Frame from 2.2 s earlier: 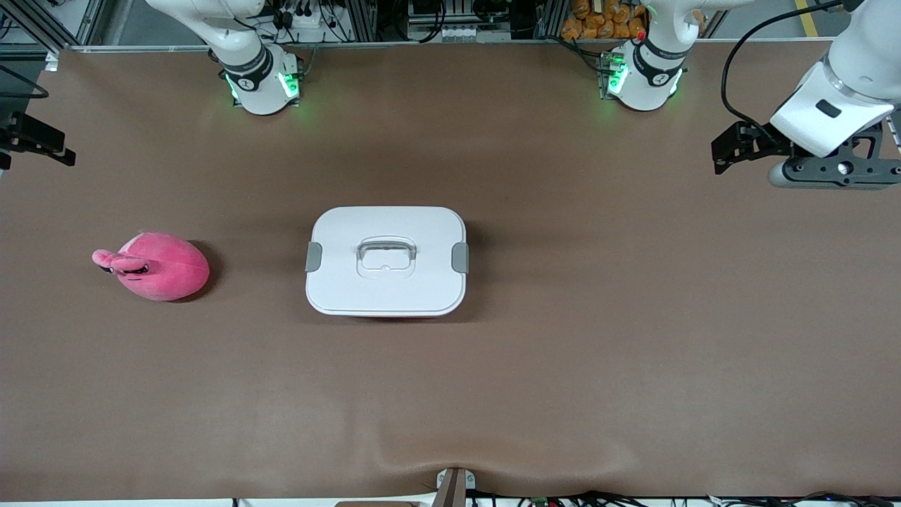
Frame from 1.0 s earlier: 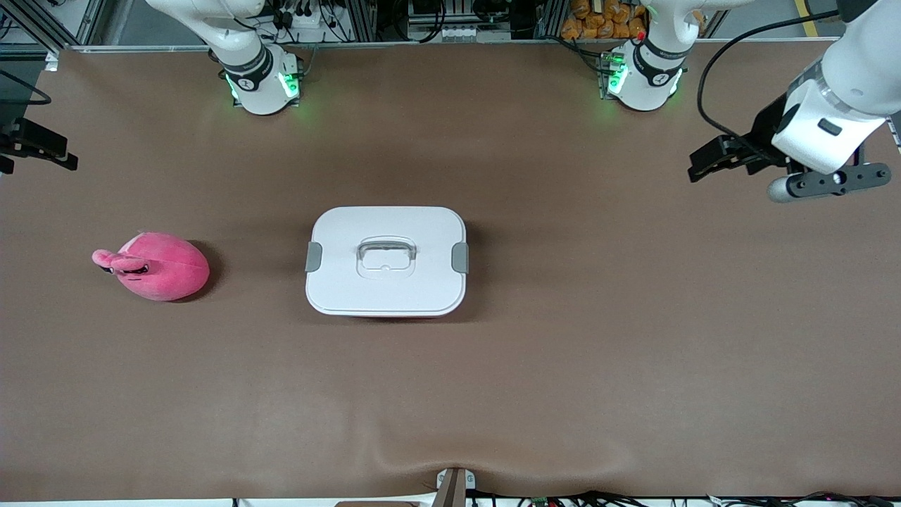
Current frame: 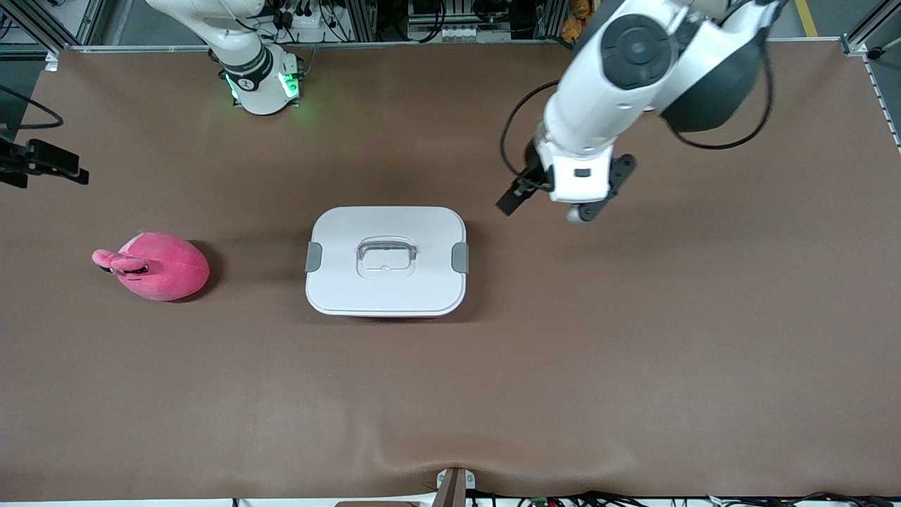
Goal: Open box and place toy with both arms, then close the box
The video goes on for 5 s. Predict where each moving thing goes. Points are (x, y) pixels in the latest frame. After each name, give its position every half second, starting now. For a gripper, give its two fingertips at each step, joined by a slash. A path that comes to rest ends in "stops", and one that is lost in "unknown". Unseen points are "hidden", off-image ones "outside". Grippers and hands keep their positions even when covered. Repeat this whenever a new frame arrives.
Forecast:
white box lid with grey handle: (386, 261) (386, 261) (386, 261) (386, 261) (386, 261) (386, 261) (386, 261) (386, 260) (388, 259) (409, 261) (430, 262)
robot's left gripper: (512, 206)/(544, 171) (450, 222)/(473, 184) (418, 242)/(427, 202) (399, 251)/(399, 214) (393, 248)/(394, 221) (391, 252)/(393, 226) (389, 248)/(390, 232) (388, 242)/(388, 240) (387, 242)/(387, 240) (387, 237)/(388, 234) (423, 240)/(423, 237)
robot's right gripper: (28, 182)/(85, 179) (39, 202)/(92, 200) (53, 212)/(104, 209) (73, 246)/(120, 232) (74, 262)/(115, 239) (94, 274)/(128, 245) (103, 284)/(131, 249) (119, 288)/(140, 254) (128, 277)/(132, 270) (131, 269)/(134, 264) (129, 261)/(132, 257)

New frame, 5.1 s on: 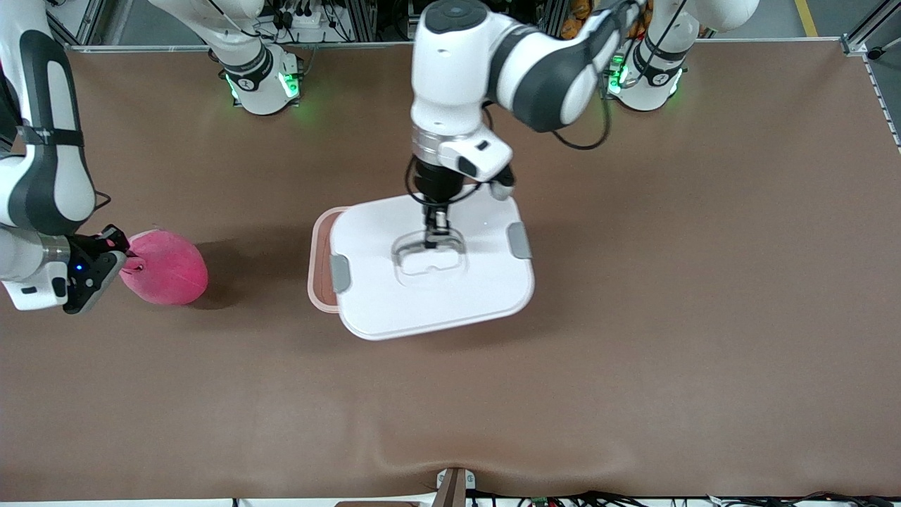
white box lid with grey handle: (432, 262) (540, 308) (642, 328) (697, 330) (694, 289) (709, 277) (690, 279) (674, 277) (659, 275) (652, 275) (648, 276)
pink plush toy: (159, 266) (151, 250) (174, 241) (212, 242) (257, 239) (302, 246) (329, 253) (344, 254) (358, 253) (364, 253) (366, 258)
robot's left gripper: (433, 243)/(432, 241) (540, 284)/(538, 281) (648, 305)/(646, 302) (705, 319)/(703, 315) (698, 267)/(697, 264) (719, 264)/(718, 261) (699, 264)/(698, 261) (680, 262)/(679, 259) (661, 260)/(660, 257) stops
robot's right gripper: (127, 260)/(130, 256) (105, 241)/(109, 236) (136, 231)/(141, 227) (185, 230)/(190, 227) (225, 226)/(231, 224) (277, 230)/(283, 229) (307, 236)/(313, 237) (326, 239)/(332, 240) (340, 236)/(345, 236) (346, 235)/(352, 235) (345, 243)/(351, 244)

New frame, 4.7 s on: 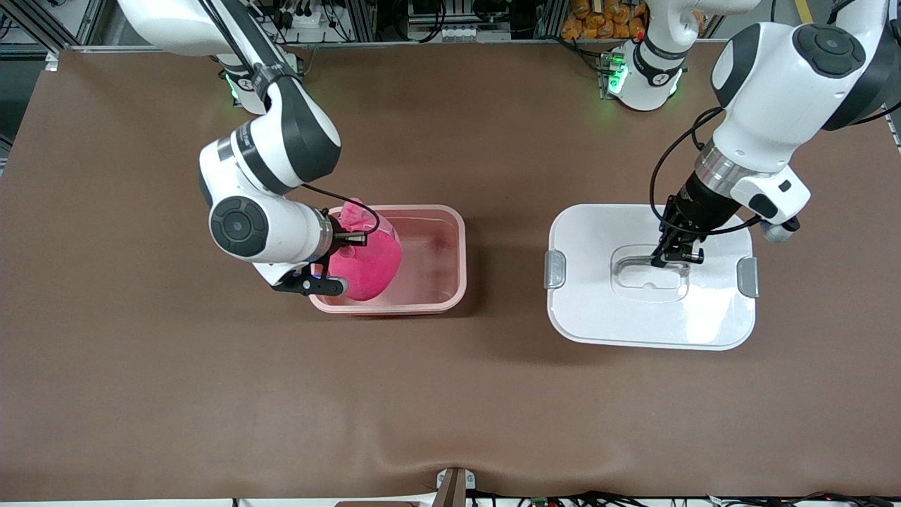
white box lid with grey handle: (652, 276) (645, 276) (634, 273) (631, 275) (629, 277) (623, 277) (614, 276) (606, 275) (588, 279) (568, 284) (555, 285)
pink plush toy: (365, 254) (367, 260) (378, 265) (389, 266) (399, 267) (407, 268) (408, 267) (403, 266) stops
robot's left gripper: (660, 263)/(660, 260) (654, 263)/(653, 260) (643, 261)/(642, 258) (641, 262)/(641, 259) (637, 264)/(637, 261) (627, 261)/(626, 258) (622, 264)/(622, 261) (613, 263)/(613, 260) (590, 268)/(590, 265) (576, 271)/(575, 269) (558, 270)/(558, 268)
robot's right gripper: (346, 238)/(352, 238) (349, 248)/(355, 249) (366, 253)/(372, 254) (391, 259)/(396, 261) (409, 266)/(414, 267) (424, 271)/(429, 273) (426, 273)/(433, 276) (409, 270)/(442, 281) (402, 270)/(438, 283) (397, 272)/(433, 288) (413, 277)/(446, 297)

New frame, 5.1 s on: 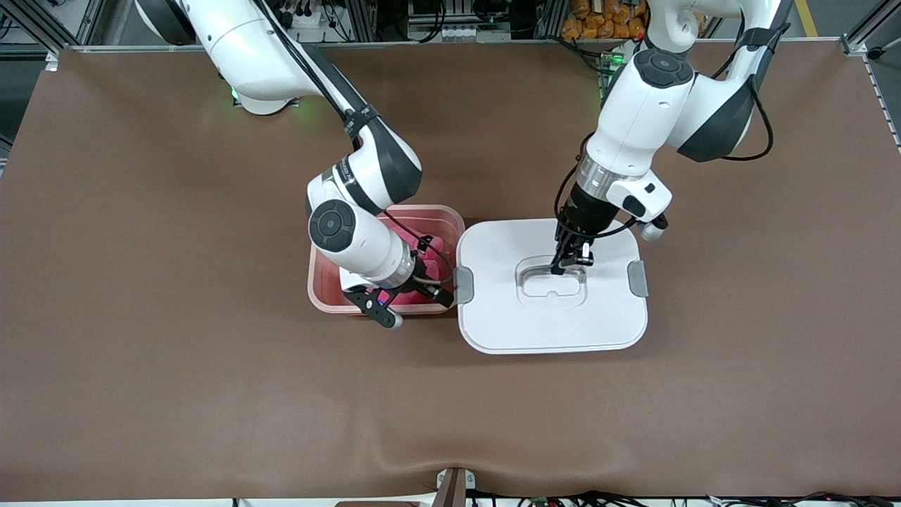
white box lid with grey handle: (552, 286) (559, 288) (547, 281) (496, 262) (447, 260) (399, 258) (382, 259) stops
robot's left gripper: (559, 270)/(558, 268) (564, 272)/(563, 269) (564, 272)/(563, 269) (494, 233)/(494, 230) (412, 231)/(413, 229) (394, 243)/(394, 241) (382, 242)/(382, 240) stops
robot's right gripper: (417, 279)/(449, 300) (406, 281)/(437, 304) (355, 280)/(391, 303) (240, 284)/(280, 298) (174, 273)/(214, 285) (91, 222)/(142, 228) (40, 175)/(102, 178) (69, 166)/(127, 169) (47, 161)/(107, 164) (42, 157)/(102, 161) (33, 156)/(93, 162)

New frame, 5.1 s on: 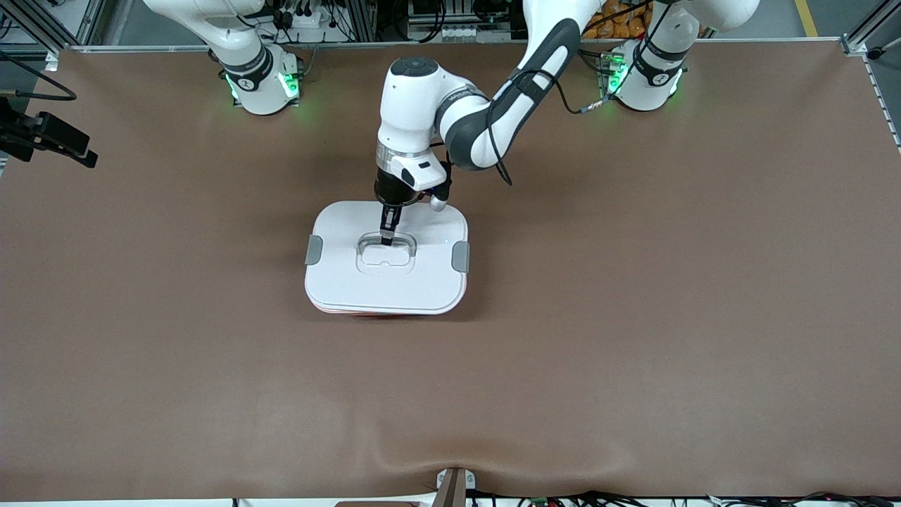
robot's right gripper: (33, 156)/(93, 162) (35, 156)/(95, 161) (64, 173)/(120, 178) (35, 169)/(95, 174) (32, 166)/(92, 171) stops

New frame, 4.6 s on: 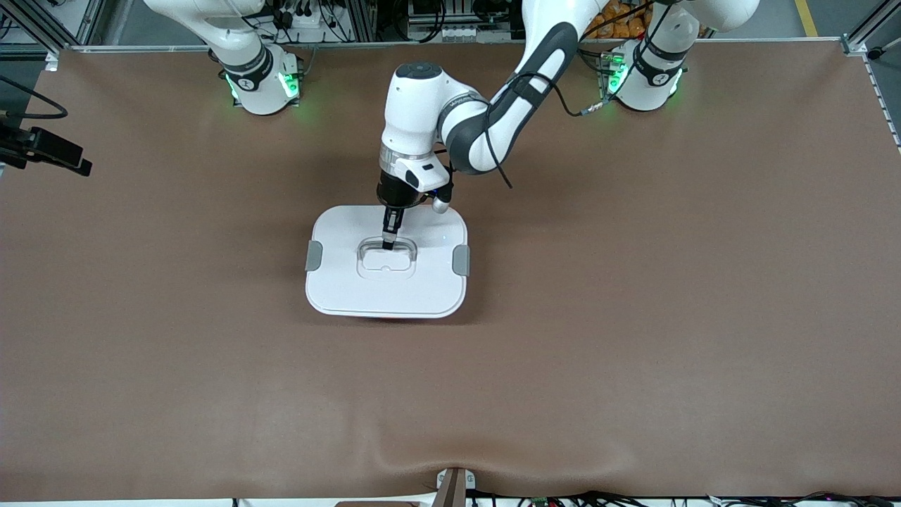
robot's left gripper: (387, 245)/(388, 243) (387, 242)/(388, 240) (387, 240)/(388, 237) (389, 249)/(392, 227) (389, 250)/(391, 222) (417, 262)/(415, 233) (471, 262)/(464, 232) (552, 301)/(536, 267) (597, 322)/(584, 286) (637, 326)/(633, 286) (661, 299)/(673, 259)

